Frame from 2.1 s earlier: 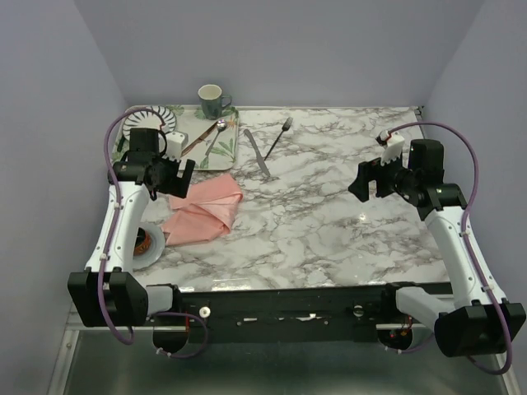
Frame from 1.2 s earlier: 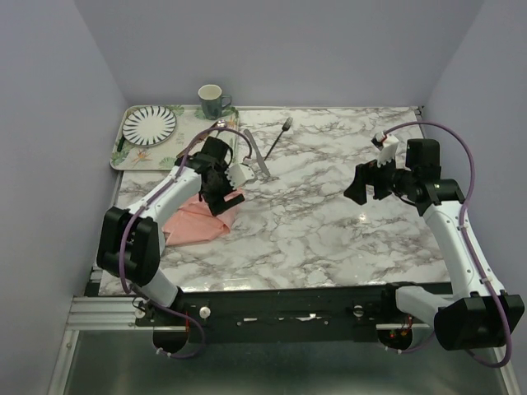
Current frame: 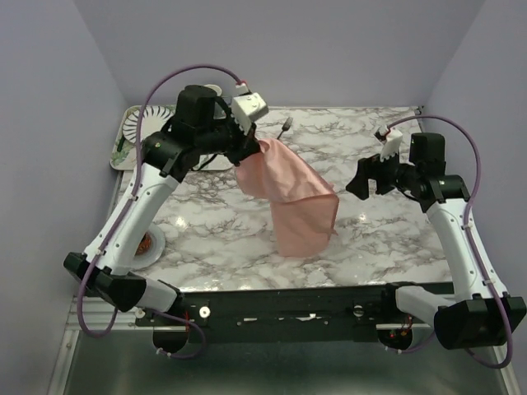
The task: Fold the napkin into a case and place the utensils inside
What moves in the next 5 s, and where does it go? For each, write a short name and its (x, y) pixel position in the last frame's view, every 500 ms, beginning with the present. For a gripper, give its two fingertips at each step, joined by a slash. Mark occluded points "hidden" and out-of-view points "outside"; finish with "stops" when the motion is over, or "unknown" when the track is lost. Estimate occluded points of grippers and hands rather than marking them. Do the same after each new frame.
pink cloth napkin: (291, 194) (283, 215) (282, 219) (281, 219) (281, 216) (280, 206) (276, 205) (275, 196) (273, 180) (275, 163) (291, 180)
robot's left gripper: (265, 150)/(265, 150) (202, 194)/(216, 196) (242, 220)/(247, 238) (252, 211)/(254, 230) (250, 213)/(251, 215) (237, 188)/(237, 188) (231, 187)/(231, 187) (232, 189)/(232, 189) (227, 164)/(227, 164) (203, 128)/(203, 128) (172, 141)/(172, 141)
robot's right gripper: (348, 186)/(370, 176) (345, 204)/(363, 192) (340, 233)/(350, 229) (332, 242)/(343, 241) (324, 247)/(328, 247) (323, 216)/(328, 213) (332, 230)/(343, 227) (332, 230)/(335, 229) (342, 205)/(342, 205) (368, 149)/(368, 149) (421, 156)/(421, 156)

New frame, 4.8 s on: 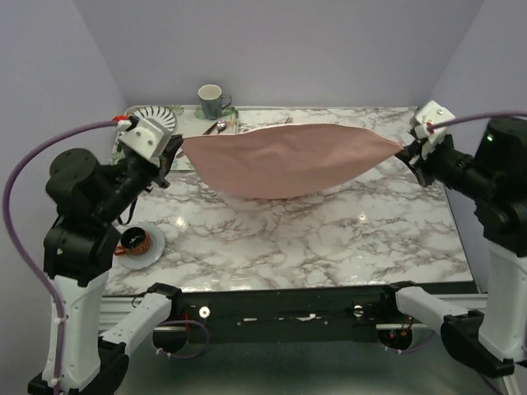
pink cloth napkin: (285, 159) (301, 212) (297, 222) (294, 214) (291, 210) stops
robot's left gripper: (183, 136)/(183, 136) (191, 125)/(191, 125) (227, 135)/(227, 135) (207, 131)/(229, 139) (208, 141)/(225, 148) (211, 126)/(230, 131) (207, 130)/(226, 134) (204, 131)/(223, 134) (207, 137)/(225, 141) (217, 139)/(230, 142) (221, 143)/(228, 145)
robot's right gripper: (396, 150)/(396, 150) (418, 144)/(418, 144) (371, 147)/(372, 147) (374, 149)/(394, 139) (359, 162)/(373, 157) (356, 141)/(366, 140) (351, 150)/(361, 149) (350, 151)/(357, 150) (349, 153)/(349, 153) (346, 150)/(346, 150) (345, 150)/(345, 150)

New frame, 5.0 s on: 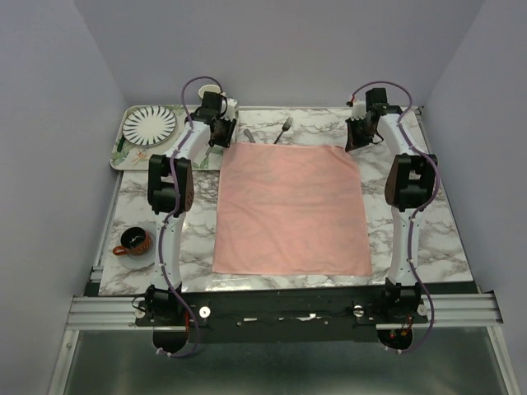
pink cloth napkin: (291, 210) (291, 210) (291, 210) (292, 206) (292, 212) (292, 224) stops
robot's left gripper: (221, 143)/(228, 145) (222, 144)/(229, 147) (227, 145)/(227, 145) (226, 133)/(226, 133) (225, 154)/(225, 154) (222, 204)/(222, 204) (224, 220)/(224, 220) (222, 217)/(222, 217) (223, 209)/(223, 209) (217, 222)/(217, 222) (221, 238)/(221, 238)
robot's right gripper: (345, 150)/(345, 150) (345, 151)/(345, 151) (344, 151)/(344, 151) (349, 134)/(349, 134) (352, 151)/(352, 151) (360, 195)/(360, 195) (363, 210)/(363, 210) (363, 215)/(363, 215) (361, 205)/(361, 205) (366, 217)/(366, 217) (367, 229)/(367, 229)

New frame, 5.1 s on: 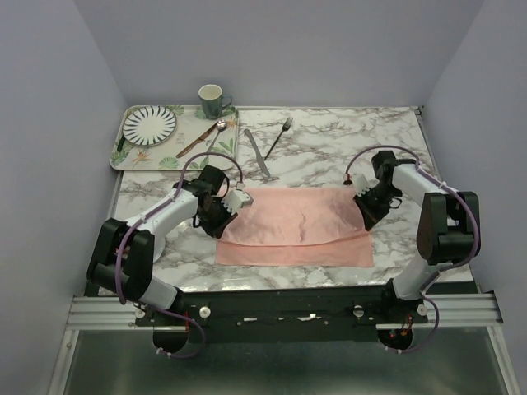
robot's left gripper: (221, 237)/(221, 237) (218, 240)/(218, 240) (220, 247)/(220, 247) (220, 248)/(220, 248) (219, 249)/(219, 249) (219, 231)/(224, 243) (222, 244)/(226, 255) (222, 246)/(226, 261) (224, 247)/(226, 261) (224, 254)/(224, 254) (223, 256)/(223, 256)
robot's right gripper: (367, 228)/(367, 228) (370, 239)/(370, 239) (370, 245)/(370, 245) (372, 244)/(372, 244) (371, 249)/(371, 249) (368, 242)/(374, 235) (367, 259)/(372, 253) (368, 265)/(372, 255) (370, 265)/(372, 258) stops

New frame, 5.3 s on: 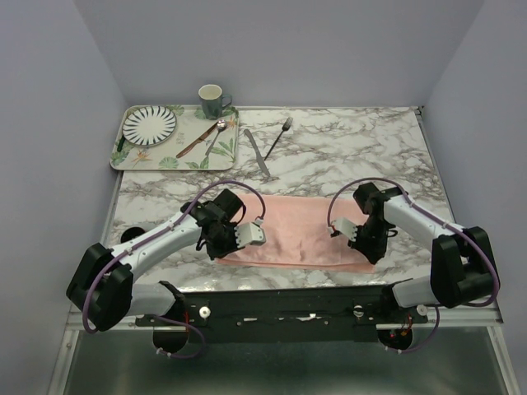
robot's left gripper: (223, 256)/(223, 257) (223, 258)/(223, 266) (222, 257)/(222, 263) (223, 253)/(224, 260) (223, 256)/(223, 261) (223, 257)/(223, 257) (223, 259)/(223, 259) (218, 225)/(225, 237) (246, 194)/(261, 203) (257, 166)/(272, 175) (274, 198)/(288, 194)
robot's right gripper: (372, 262)/(372, 262) (371, 264)/(371, 264) (372, 264)/(372, 264) (372, 264)/(372, 264) (372, 264)/(372, 264) (372, 263)/(372, 263) (373, 266)/(373, 262) (351, 211)/(353, 205) (316, 194)/(327, 186) (310, 153)/(324, 148) (301, 188)/(310, 196)

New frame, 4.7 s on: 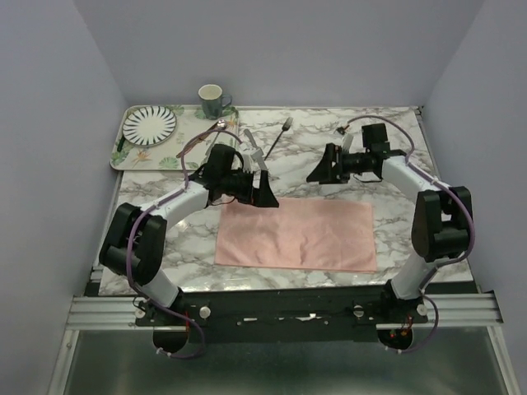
robot's left gripper: (262, 199)/(278, 202) (277, 197)/(290, 192) (262, 196)/(273, 187) (250, 194)/(260, 184) (245, 193)/(254, 182) (238, 192)/(246, 180) (216, 186)/(232, 179) (217, 223)/(226, 221) (219, 229)/(230, 227) (222, 228)/(228, 228) (222, 221)/(222, 221)
robot's right gripper: (307, 179)/(318, 182) (300, 192)/(309, 200) (309, 193)/(316, 203) (324, 192)/(331, 204) (347, 191)/(353, 206) (354, 188)/(361, 204) (344, 181)/(358, 189) (348, 198)/(366, 202) (354, 209)/(375, 211) (357, 216)/(379, 218) (357, 214)/(379, 216)

